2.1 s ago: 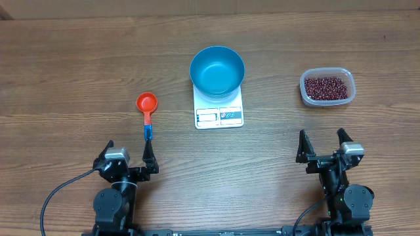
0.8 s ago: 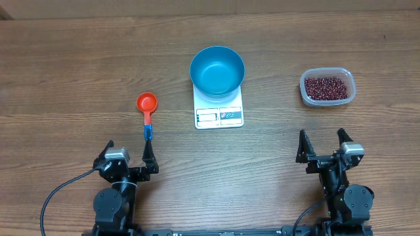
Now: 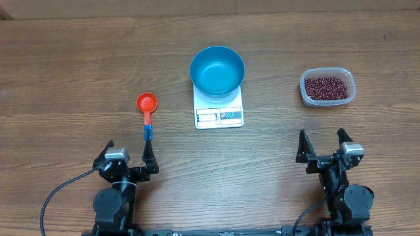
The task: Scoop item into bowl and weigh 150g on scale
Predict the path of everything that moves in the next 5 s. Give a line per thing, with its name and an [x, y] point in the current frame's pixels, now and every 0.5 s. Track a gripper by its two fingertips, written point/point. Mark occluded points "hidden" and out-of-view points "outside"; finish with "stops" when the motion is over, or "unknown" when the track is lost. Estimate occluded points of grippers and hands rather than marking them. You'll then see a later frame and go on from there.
robot's left gripper: [114, 142]/[148, 139] [118, 141]/[152, 140] [122, 144]/[156, 146] [116, 142]/[153, 145] [114, 130]/[152, 134] [115, 118]/[152, 123] [116, 112]/[153, 116] [119, 110]/[155, 114] [122, 111]/[157, 115] stops

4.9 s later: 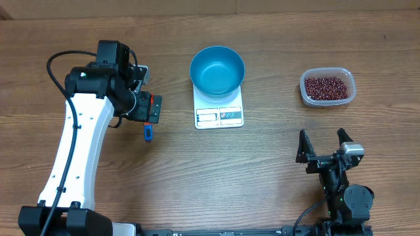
robot's left gripper: [124, 110]/[158, 114] [124, 110]/[158, 114] [125, 109]/[158, 113] [126, 108]/[159, 111] [118, 112]/[150, 113] [114, 111]/[145, 111] [117, 106]/[147, 107] [118, 102]/[148, 103] [122, 106]/[150, 107] [122, 103]/[151, 103] [123, 103]/[151, 103]

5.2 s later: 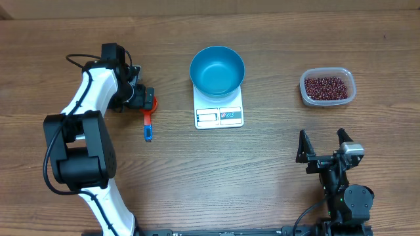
red measuring scoop with blue handle tip: [147, 115] [147, 115] [148, 116] [145, 117] [145, 119] [142, 111] [138, 104] [155, 120] [178, 127] [183, 128] [183, 127]
robot's left gripper: [124, 105]/[152, 105] [125, 108]/[153, 108] [126, 108]/[152, 108] [135, 108]/[142, 109] [138, 108]/[138, 108] [137, 103]/[137, 103] [122, 95]/[122, 95] [138, 127]/[138, 127] [164, 134]/[165, 133] stops
robot's right gripper: [303, 132]/[337, 130] [303, 132]/[337, 130] [303, 132]/[337, 130] [303, 132]/[337, 130] [303, 132]/[337, 130] [303, 132]/[337, 130] [303, 132]/[337, 130] [303, 132]/[337, 130] [303, 132]/[337, 130] [303, 132]/[337, 130] [298, 133]/[325, 131]

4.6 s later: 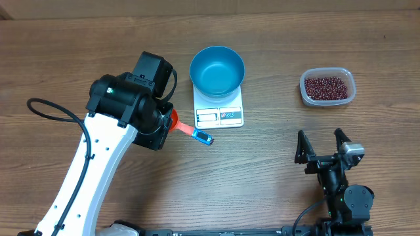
red measuring scoop with blue handle tip: [183, 128] [183, 127] [185, 121] [189, 114] [200, 108] [218, 105] [229, 107] [239, 109] [244, 110] [247, 110] [250, 110]
robot's left gripper: [163, 133]/[163, 132] [163, 132]/[163, 132] [165, 127]/[165, 127] [166, 123]/[166, 122] [180, 118]/[180, 118] [209, 109]/[209, 109] [219, 113]/[219, 113] [222, 116]/[223, 115] [227, 115]/[227, 115] [230, 116]/[230, 116] [232, 116]/[232, 116]
robot's right gripper: [301, 132]/[334, 130] [297, 133]/[323, 131] [300, 135]/[327, 131] [292, 119]/[317, 116] [271, 118]/[283, 112] [265, 110]/[271, 118] [253, 111]/[259, 117] stops

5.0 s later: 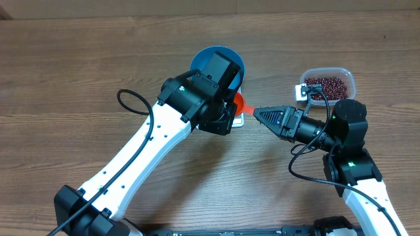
red measuring scoop with blue handle tip: [250, 110] [251, 110] [251, 110] [251, 110] [251, 110] [251, 110] [250, 111] [269, 113] [288, 115] [304, 116] [305, 116]
robot's left gripper: [232, 116]/[232, 116] [232, 116]/[232, 116] [233, 116]/[233, 116] [234, 116]/[234, 116] [230, 134]/[238, 100] [227, 132]/[239, 97] [212, 119]/[235, 87] [197, 120]/[231, 108] [179, 121]/[215, 114] [212, 113]/[213, 113] [222, 111]/[222, 111]
robot's right gripper: [255, 113]/[257, 115] [255, 114]/[257, 115] [255, 114]/[256, 115] [256, 114]/[256, 114] [256, 114]/[256, 114] [256, 115]/[256, 115] [256, 116]/[256, 116] [260, 120]/[260, 120] [294, 121]/[294, 121] [302, 121]/[302, 121] [303, 120]/[303, 120]

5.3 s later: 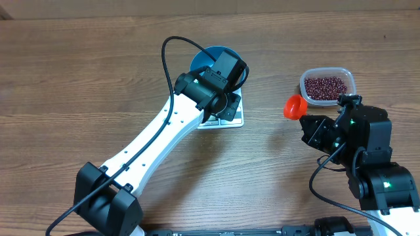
robot's left gripper: [223, 105]/[223, 105] [228, 118]/[228, 118] [230, 114]/[230, 114] [225, 115]/[225, 116] [225, 116]/[225, 116] [224, 116]/[224, 116] [224, 115]/[224, 115] [224, 114]/[224, 114] [224, 115]/[224, 115] [224, 116]/[224, 117] [224, 113]/[224, 113]

